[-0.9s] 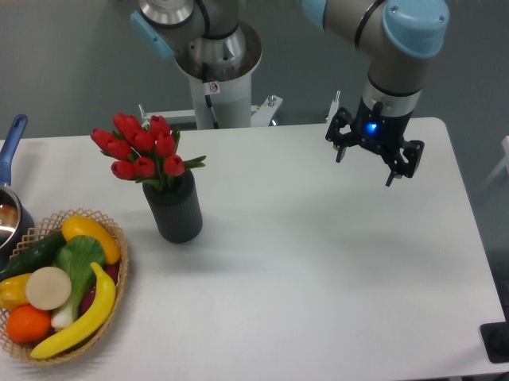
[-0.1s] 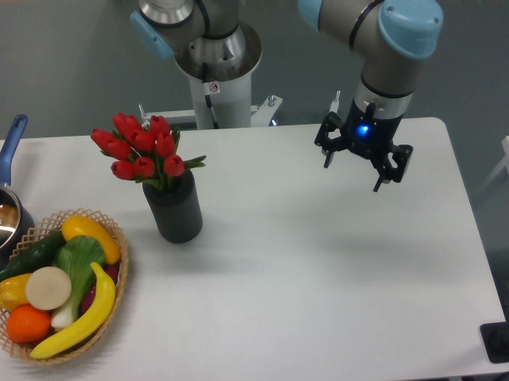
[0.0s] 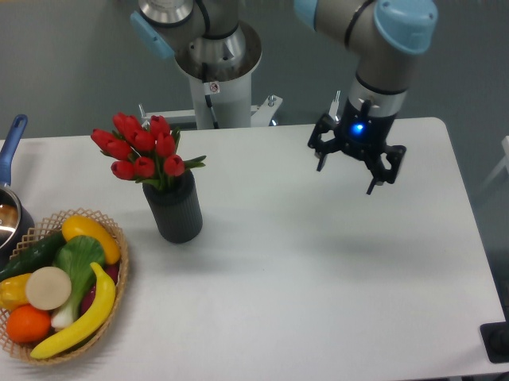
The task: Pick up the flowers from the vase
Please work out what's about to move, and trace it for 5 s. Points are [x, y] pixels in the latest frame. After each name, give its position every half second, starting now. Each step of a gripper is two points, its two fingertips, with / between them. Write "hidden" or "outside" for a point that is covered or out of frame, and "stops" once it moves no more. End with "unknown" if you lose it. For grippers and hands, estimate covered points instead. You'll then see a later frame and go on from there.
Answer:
red tulip bouquet: [150, 159] [150, 159] [150, 159] [150, 159] [150, 159] [150, 159] [150, 160] [149, 160] [145, 155] [145, 146] [147, 131]
gripper: [367, 190]/[321, 169] [340, 191]/[293, 173] [307, 195]/[263, 173] [254, 181]/[215, 155] [209, 169]/[175, 141] [191, 171]/[159, 140] [180, 180]/[149, 147] [161, 175]/[153, 167] [157, 168]/[153, 164] [155, 159]/[151, 155] [160, 148]/[155, 143]

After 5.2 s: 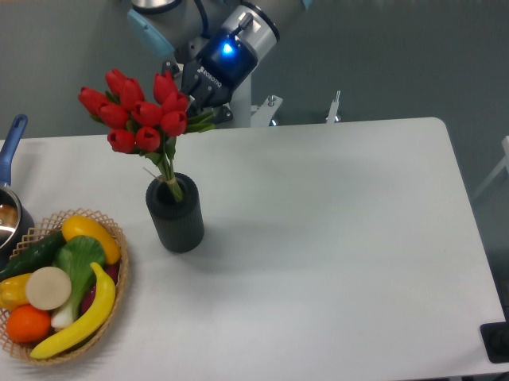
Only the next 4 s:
red tulip bouquet: [148, 126] [152, 115] [161, 103] [170, 94] [196, 98] [252, 125] [289, 154] [303, 152] [314, 147]
gripper: [162, 142]/[156, 138] [164, 129]/[158, 124] [177, 117]/[170, 111] [183, 112]/[176, 107] [210, 114]/[202, 108] [263, 135]/[255, 132] [305, 160]/[298, 159] [314, 150]/[311, 149] [331, 147]/[326, 145]

